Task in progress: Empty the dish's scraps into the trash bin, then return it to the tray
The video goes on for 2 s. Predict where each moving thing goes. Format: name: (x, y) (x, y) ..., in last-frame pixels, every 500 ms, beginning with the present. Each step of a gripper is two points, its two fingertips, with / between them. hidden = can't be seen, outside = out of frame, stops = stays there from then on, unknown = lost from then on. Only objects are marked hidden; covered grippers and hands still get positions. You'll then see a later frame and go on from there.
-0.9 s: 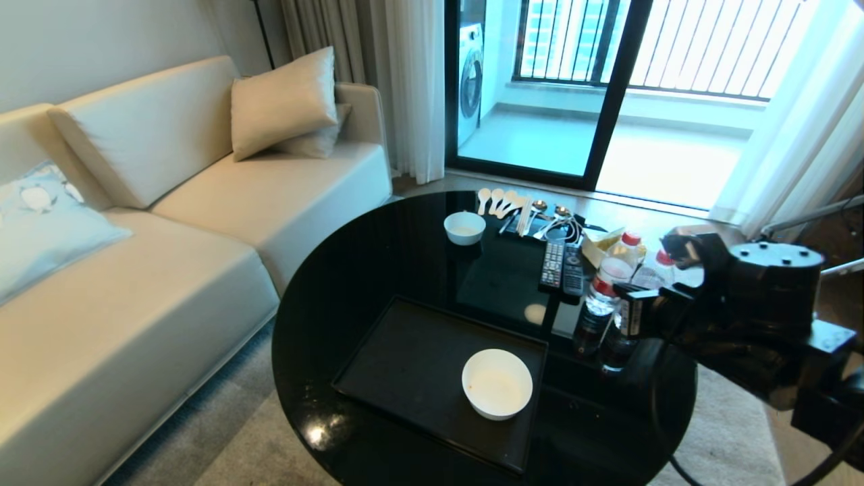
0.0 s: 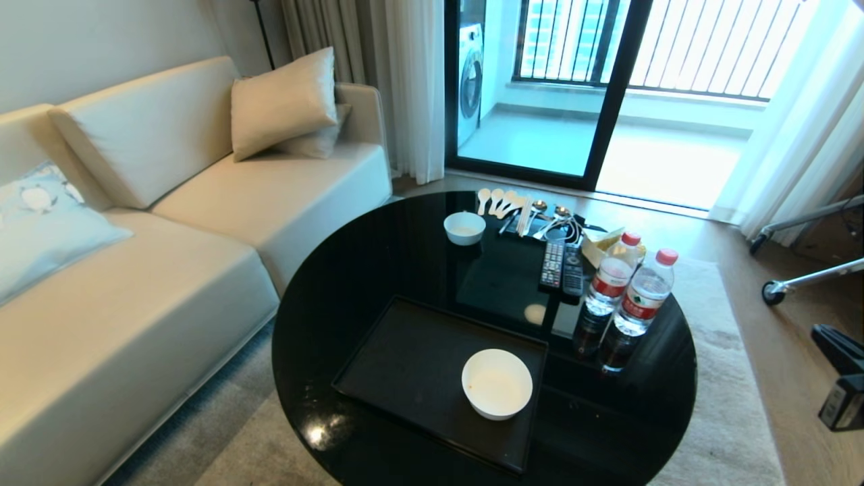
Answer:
robot's right gripper: (800, 344)/(802, 344) (854, 478)/(856, 478) outside outside outside

